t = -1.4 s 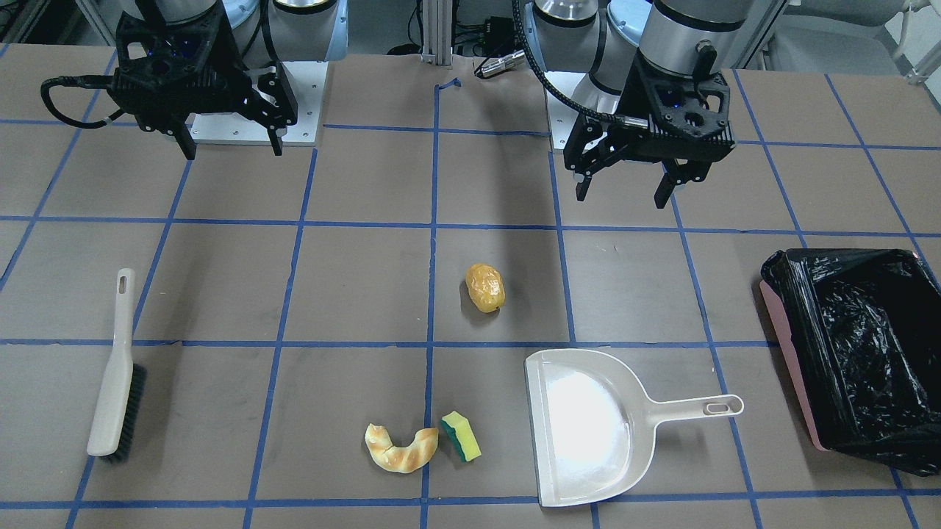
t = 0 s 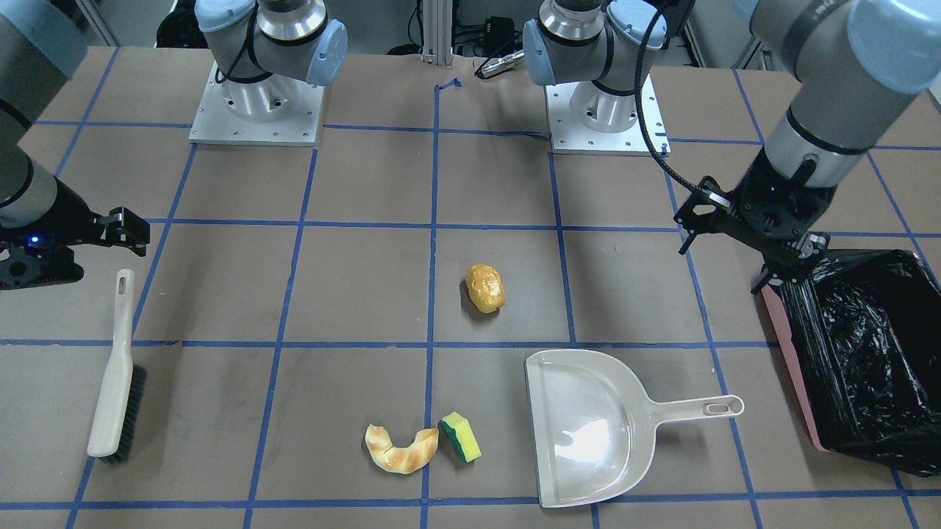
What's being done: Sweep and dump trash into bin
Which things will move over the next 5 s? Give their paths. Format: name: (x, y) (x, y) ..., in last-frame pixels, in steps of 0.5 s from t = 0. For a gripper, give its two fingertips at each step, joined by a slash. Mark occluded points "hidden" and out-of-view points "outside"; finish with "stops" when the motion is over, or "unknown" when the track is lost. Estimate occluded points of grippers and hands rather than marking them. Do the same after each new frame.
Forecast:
white hand brush: (116, 370) (116, 370) (116, 370) (123, 370) (138, 370) (250, 375) (343, 381) (417, 388) (474, 395) (455, 399) (456, 399)
white dustpan: (606, 425) (606, 425) (606, 425) (606, 425) (606, 425) (606, 433) (600, 436) (592, 434) (585, 433) stops
curved croissant piece: (401, 450) (401, 450) (401, 450) (401, 450) (401, 450) (401, 450) (418, 452) (441, 455) (462, 457) (472, 456) (490, 453)
yellow-green sponge: (460, 436) (460, 436) (460, 436) (460, 436) (460, 436) (460, 436) (475, 438) (497, 441) (515, 443) (515, 441) (528, 441)
robot's left gripper: (748, 295)/(684, 257) (760, 380)/(713, 327) (736, 428)/(706, 370) (718, 449)/(691, 392) (701, 444)/(679, 391) (693, 431)/(682, 404) (684, 426)/(676, 407) (670, 426)/(663, 406) stops
robot's right gripper: (142, 259)/(77, 266) (147, 284)/(90, 291) (145, 292)/(114, 296) (137, 294)/(120, 296) (175, 286)/(157, 286) (267, 278)/(249, 278) (350, 305)/(334, 306) (402, 310)/(387, 311) (476, 305)/(461, 306) (461, 303)/(446, 304) (414, 325)/(398, 326)

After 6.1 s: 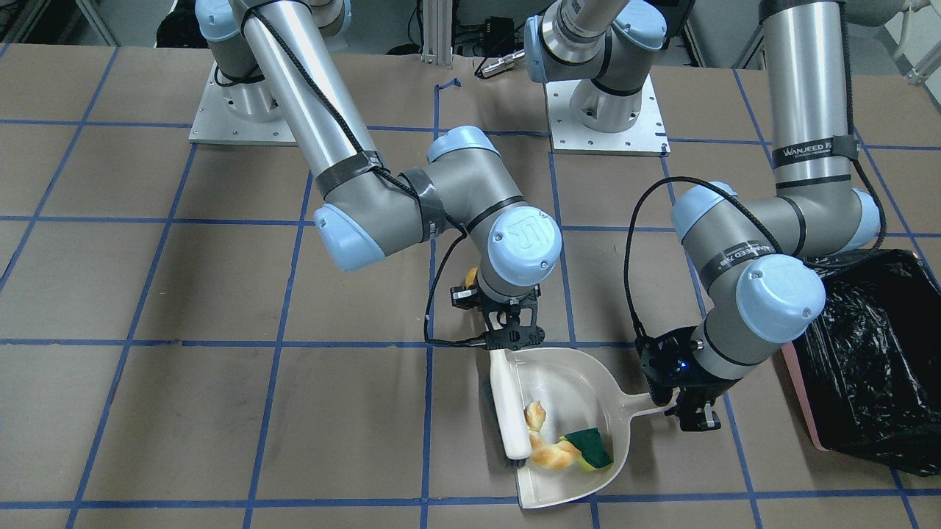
white hand brush: (506, 389) (491, 387) (476, 384) (425, 329) (400, 272) (436, 241) (474, 253) (491, 271) (494, 279) (497, 287) (427, 309)
white dustpan: (579, 423) (583, 422) (587, 421) (600, 371) (609, 326) (604, 313) (604, 310) (607, 315) (612, 320) (617, 325) (620, 329)
yellow-brown potato: (485, 288) (488, 288) (490, 288) (491, 288) (491, 288) (491, 288) (509, 292) (531, 297) (549, 301) (567, 306) (578, 310)
curved croissant piece: (548, 441) (558, 432) (568, 422) (581, 373) (588, 330) (585, 317) (585, 316) (590, 320) (598, 323) (606, 327) (612, 330)
yellow-green sponge: (587, 448) (591, 444) (596, 440) (607, 392) (613, 348) (609, 335) (608, 333) (613, 338) (619, 342) (626, 346) (632, 349)
robot's left gripper: (665, 415)/(658, 395) (665, 414)/(658, 395) (673, 411)/(666, 391) (691, 370)/(686, 352) (684, 324)/(680, 307) (680, 311)/(676, 294) (680, 315)/(676, 298) (681, 316)/(676, 299) (687, 316)/(683, 299) (696, 323)/(690, 306) (701, 323)/(695, 306)
robot's right gripper: (492, 306)/(477, 307) (517, 294)/(502, 296) (463, 284)/(447, 285) (416, 230)/(399, 229) (417, 185)/(403, 182) (460, 159)/(446, 156) (495, 189)/(481, 186) (557, 207)/(543, 206) (560, 212)/(545, 210) (519, 214)/(504, 211) (461, 221)/(445, 219)

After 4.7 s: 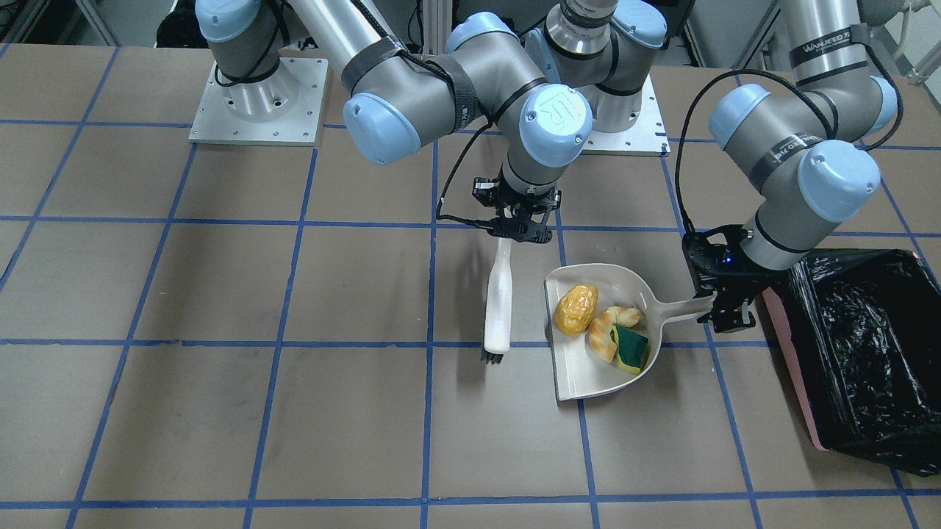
white hand brush: (498, 291) (359, 326) (225, 360) (184, 366) (144, 372) (104, 378) stops
white dustpan: (619, 328) (621, 330) (624, 332) (640, 334) (657, 336) (673, 338) (759, 315) (834, 292) (877, 269) (920, 247) hidden
yellow-brown potato: (576, 309) (579, 311) (581, 313) (596, 315) (611, 316) (626, 317) (705, 295) (779, 275) (838, 261) (896, 247) hidden
curved croissant piece: (610, 329) (614, 331) (618, 332) (634, 332) (649, 332) (664, 332) (748, 309) (807, 292) hidden hidden hidden
yellow-green sponge: (629, 348) (634, 350) (639, 351) (657, 351) (675, 351) (694, 351) (779, 325) (840, 306) hidden hidden hidden
robot's left gripper: (699, 324)/(693, 306) (700, 321)/(693, 304) (698, 320)/(691, 303) (702, 320)/(693, 303) (710, 320)/(700, 303) (747, 311)/(735, 293) (857, 261)/(840, 244) outside outside outside outside
robot's right gripper: (500, 216)/(485, 214) (400, 239)/(383, 237) (259, 269)/(241, 267) (158, 288)/(141, 288) (130, 303)/(112, 303) (130, 299)/(113, 300) (131, 298)/(114, 298) (143, 298)/(97, 299) (130, 293)/(69, 294) (98, 224)/(23, 223) (162, 168)/(80, 165)

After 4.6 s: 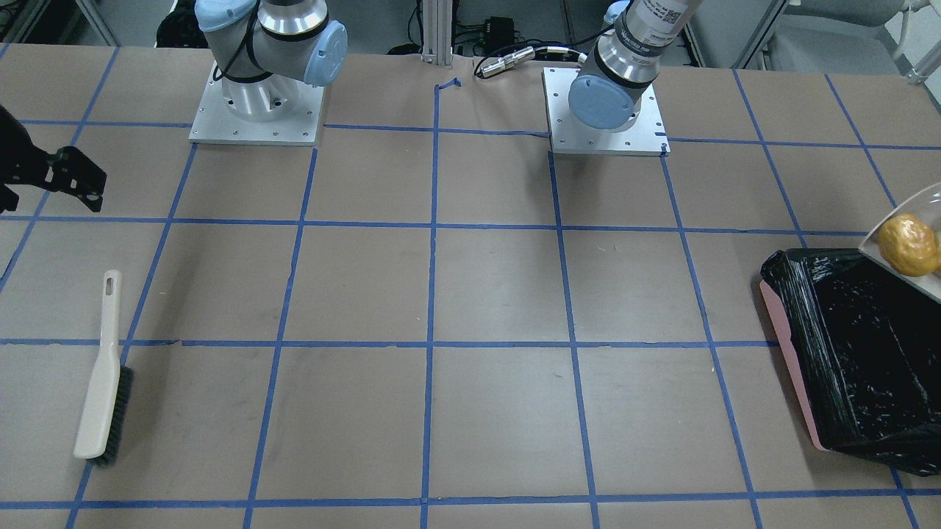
white dustpan: (929, 242) hidden hidden hidden hidden (856, 339) (774, 359) (706, 387) (637, 416) (607, 424) (600, 422)
yellow-green sponge: hidden hidden hidden (919, 275) hidden hidden (890, 323) hidden hidden hidden hidden
robot's left gripper: outside outside outside outside outside outside (866, 335)/(852, 313) (742, 404)/(733, 381) (694, 428)/(688, 406) (684, 425)/(679, 403) (689, 432)/(679, 392)
robot's right gripper: (101, 208)/(23, 207) (183, 163)/(101, 160) (249, 151)/(169, 149) (264, 152)/(186, 153) stops

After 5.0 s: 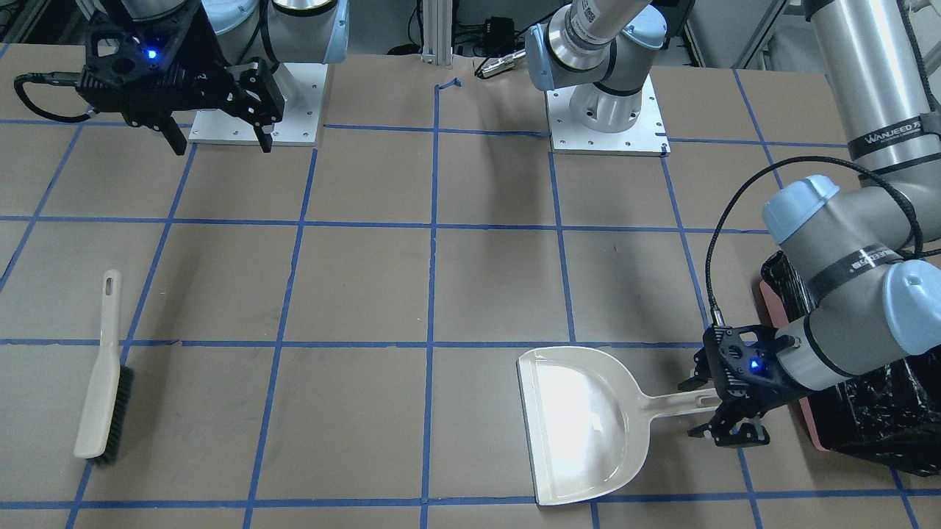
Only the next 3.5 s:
robot's left gripper: (690, 433)/(680, 390) (675, 410)/(650, 349) (672, 330)/(625, 274) (670, 259)/(601, 222) (679, 222)/(602, 210) (676, 201)/(601, 197) stops

